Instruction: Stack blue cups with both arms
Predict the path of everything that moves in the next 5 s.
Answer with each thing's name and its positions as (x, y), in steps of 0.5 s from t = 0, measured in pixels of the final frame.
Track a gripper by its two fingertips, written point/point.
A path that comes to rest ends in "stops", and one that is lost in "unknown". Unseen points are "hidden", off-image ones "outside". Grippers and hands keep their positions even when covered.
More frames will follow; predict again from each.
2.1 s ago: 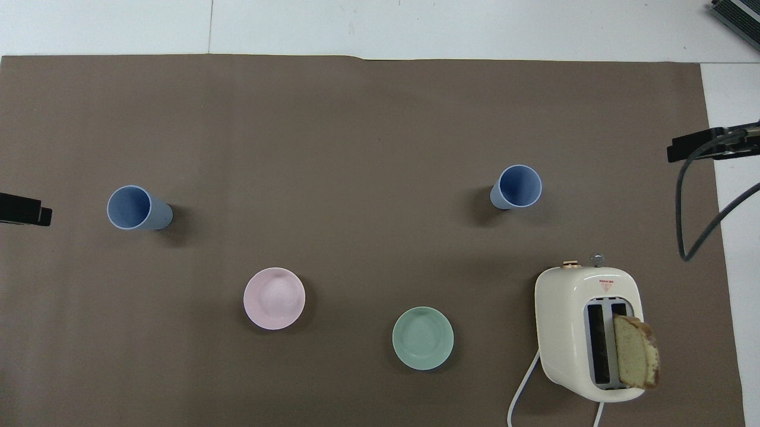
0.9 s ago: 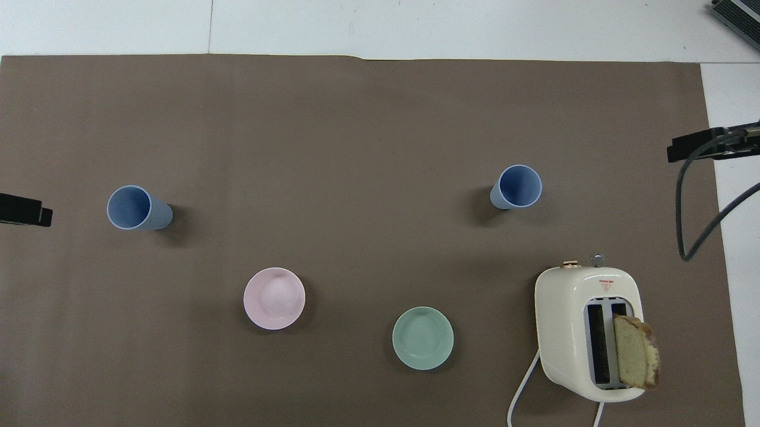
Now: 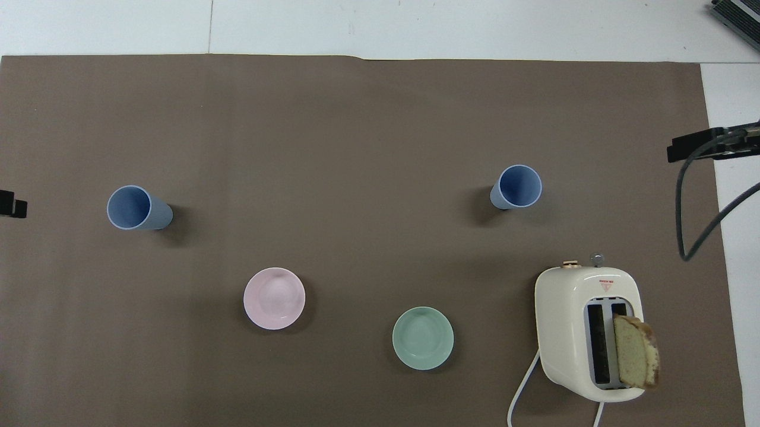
blue cup: (139, 209) (139, 209) (139, 209) (139, 209) (138, 209) (136, 208) (145, 195) (258, 187) (328, 191) (341, 200) (339, 201)
robot's left gripper: (19, 209)/outside outside (52, 200)/outside (116, 205)/(71, 212) (123, 212)/(95, 217) (109, 210)/(107, 210) (104, 198)/(102, 198) (231, 192)/(228, 193) (316, 198)/(313, 199) (321, 202)/(319, 203) (321, 206)/(319, 206)

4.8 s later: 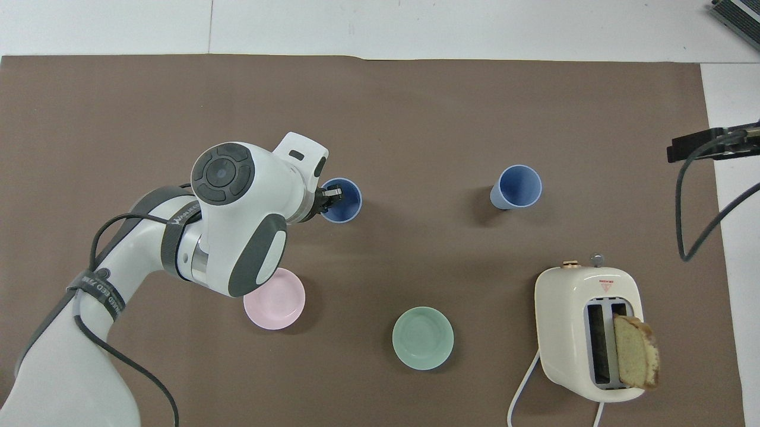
blue cup: (517, 187) (517, 187) (517, 187) (517, 187) (517, 187) (517, 187) (517, 187) (517, 187) (517, 187) (517, 177) (480, 163)
robot's left gripper: (321, 204)/(319, 205) (324, 205)/(315, 208) (318, 190)/(276, 203) (228, 193)/(174, 198) (152, 206)/(91, 203) (95, 215)/(25, 211) (72, 215)/(1, 211) stops
robot's right gripper: (742, 148)/(674, 154) (742, 148)/(674, 154) (742, 148)/(674, 154) (742, 148)/(674, 154) (716, 147)/(653, 152) (621, 146)/(572, 151) (567, 152)/(524, 159) (557, 174)/(517, 180) (546, 181)/(523, 185) (535, 174)/(533, 175) (505, 159)/(502, 160)

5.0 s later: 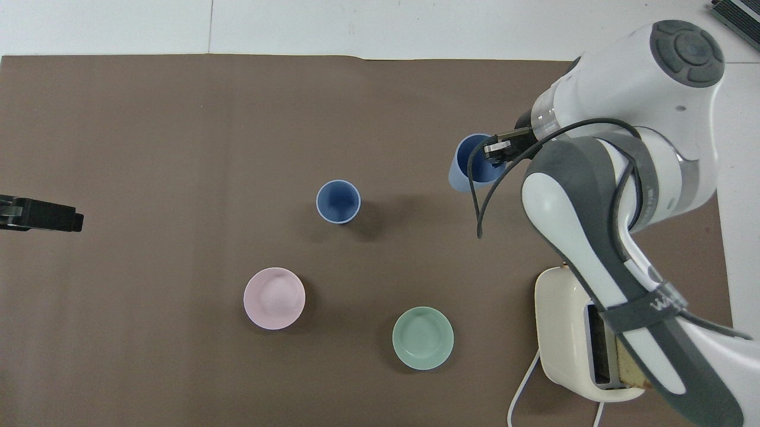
blue cup: (477, 163) (394, 182) (348, 195) (337, 193) (336, 192) (332, 196) (335, 197) (342, 187) (336, 192) (338, 199) (339, 200)
robot's right gripper: (500, 159)/(498, 160) (415, 182)/(412, 182) (373, 199)/(371, 199) (362, 189)/(360, 190) (362, 189)/(359, 189) (353, 198)/(351, 198) (359, 195)/(357, 196) (366, 185)/(364, 185) (359, 189)/(357, 189) (363, 194)/(357, 195) (371, 196)/(352, 199)

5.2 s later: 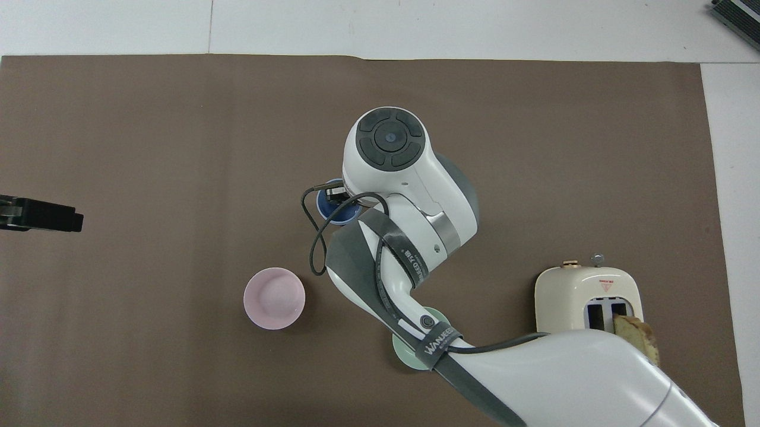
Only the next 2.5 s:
robot's right gripper: (379, 195)/(352, 199) (470, 169)/(415, 175) (617, 163)/(552, 166) (736, 175)/(662, 178) outside/(758, 171) outside/(749, 178)

